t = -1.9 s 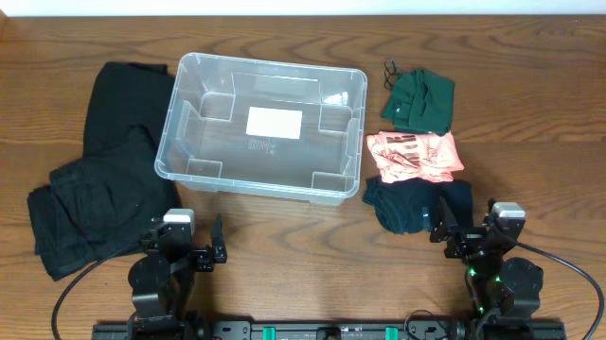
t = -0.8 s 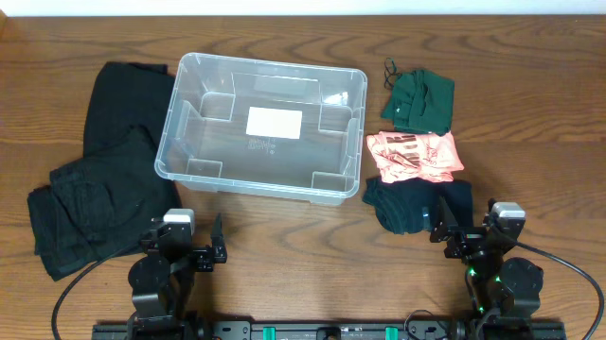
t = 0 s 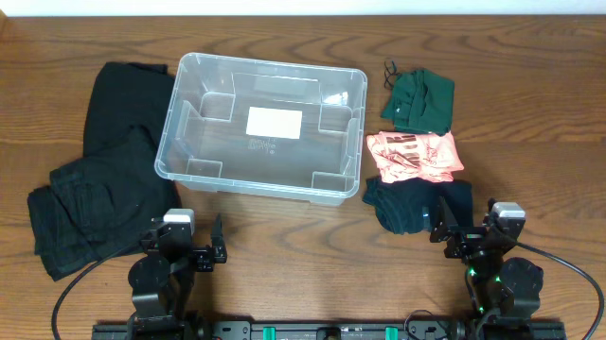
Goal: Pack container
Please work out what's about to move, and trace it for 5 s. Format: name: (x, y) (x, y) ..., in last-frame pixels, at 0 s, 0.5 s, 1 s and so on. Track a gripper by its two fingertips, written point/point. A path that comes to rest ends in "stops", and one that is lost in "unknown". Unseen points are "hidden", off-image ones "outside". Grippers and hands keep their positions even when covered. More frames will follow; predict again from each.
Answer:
black folded pants: (104, 202) (104, 202) (104, 202) (104, 202) (104, 202) (104, 202) (104, 202) (104, 202) (104, 202) (111, 198) (100, 189)
robot's left gripper: (171, 215)/(219, 216) (171, 215)/(219, 216) (171, 215)/(219, 216) (162, 215)/(209, 207) (87, 162)/(144, 136) (34, 237)/(67, 182) (72, 281)/(70, 230) (96, 279)/(95, 234) (91, 269)/(89, 226) (95, 241)/(95, 236) (73, 215)/(73, 210)

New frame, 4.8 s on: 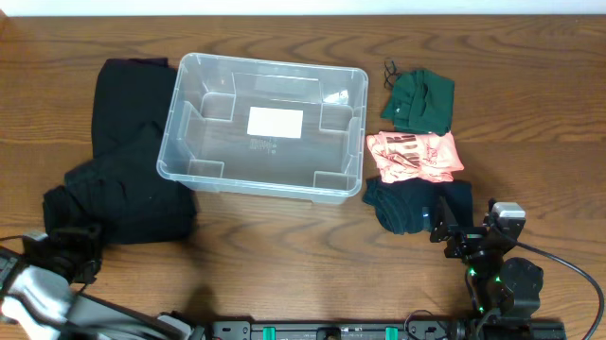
clear plastic bin: (263, 127) (265, 127) (265, 127) (265, 127) (266, 126) (268, 129) (274, 136) stops
black folded pants: (120, 193) (69, 183) (118, 68) (276, 76) (291, 98) (293, 124) (285, 148) stops
robot's left gripper: (100, 232)/(99, 227) (25, 167)/(25, 162) (115, 57)/(116, 54) (273, 60)/(277, 58) (285, 93)/(289, 90) (272, 136)/(276, 133) (235, 149)/(272, 118) (66, 165)/(97, 116) (63, 152)/(68, 114) (81, 157)/(85, 124) (93, 163)/(101, 132)

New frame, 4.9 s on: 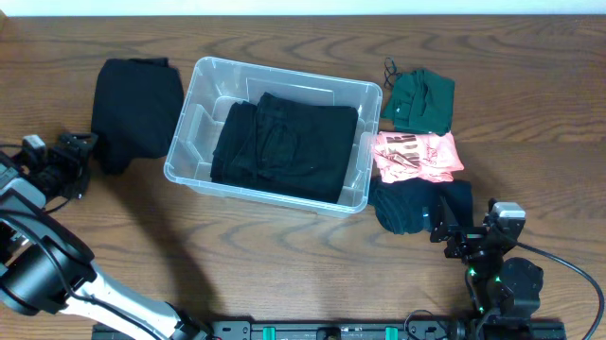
black folded shirt: (135, 112) (143, 102) (147, 96) (133, 116) (116, 149) (129, 85) (261, 88) (279, 103) (268, 123) (259, 130) (259, 132)
robot's left gripper: (89, 168)/(96, 136) (122, 142)/(133, 118) (132, 133)/(132, 132) (88, 106)/(88, 105) (93, 117)/(94, 116) (88, 58)/(89, 58) (251, 49)/(251, 49) (281, 64)/(282, 64) (237, 133)/(238, 133) (191, 158)/(199, 154) (174, 87)/(200, 78)

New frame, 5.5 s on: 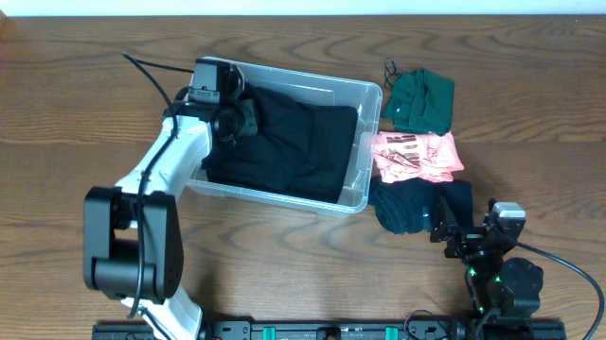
green folded garment: (419, 101) (419, 101) (419, 101) (419, 101) (419, 101) (419, 101) (419, 101) (419, 101) (419, 101) (409, 94) (359, 67)
robot's left gripper: (245, 122)/(259, 118) (230, 126)/(251, 119) (74, 92)/(112, 65) (31, 145)/(67, 99) (40, 147)/(74, 103) stops
robot's right gripper: (442, 198)/(488, 200) (442, 198)/(488, 200) (442, 198)/(488, 200) (449, 192)/(495, 198) (445, 189)/(485, 198) (440, 113)/(485, 120) (457, 69)/(495, 83) (451, 94)/(474, 115) (426, 100)/(435, 108) (437, 75)/(439, 77) (362, 65)/(364, 66)

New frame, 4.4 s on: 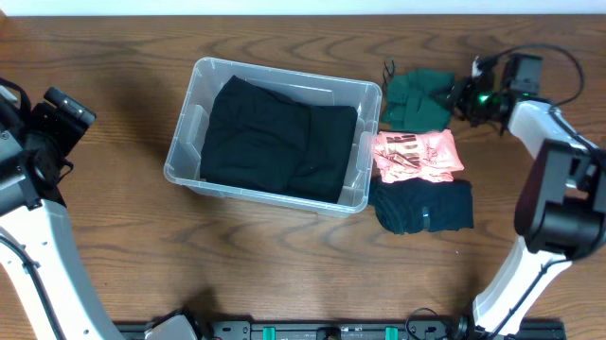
green folded garment: (419, 99) (369, 72) (319, 118) (319, 141) (324, 143) stops
pink printed shirt: (416, 157) (416, 157) (416, 157) (416, 157) (416, 157) (416, 157) (416, 157) (420, 104) (368, 72) (255, 80) (251, 98)
robot's right gripper: (434, 91)/(436, 93) (387, 51)/(388, 51) (317, 115)/(319, 116) (331, 138)/(343, 141) (378, 76)/(423, 83) (450, 116)/(486, 133) (424, 146)/(445, 156) (426, 141)/(426, 141) (409, 39)/(409, 39) (257, 73)/(257, 73) (262, 103)/(278, 107)

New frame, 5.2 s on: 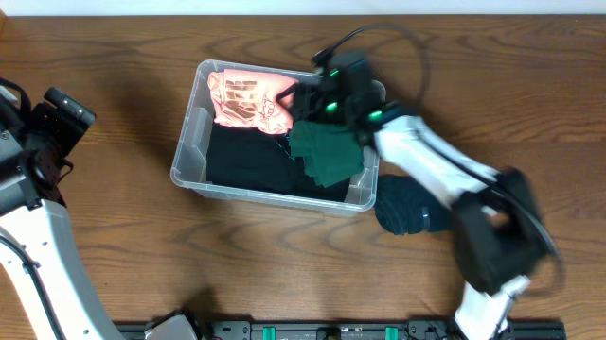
navy folded garment: (420, 204) (420, 204) (420, 204) (420, 204) (422, 183) (407, 113) (331, 85) (258, 137) (255, 144) stops
robot's right gripper: (283, 94)/(302, 99) (461, 96)/(491, 119) (453, 171)/(488, 197) (438, 202)/(472, 224) (437, 207)/(438, 207) (455, 89)/(456, 89) (328, 77)/(329, 77) (277, 147)/(284, 150) (294, 105)/(316, 103) (375, 76)/(419, 62) (443, 60)/(494, 57)

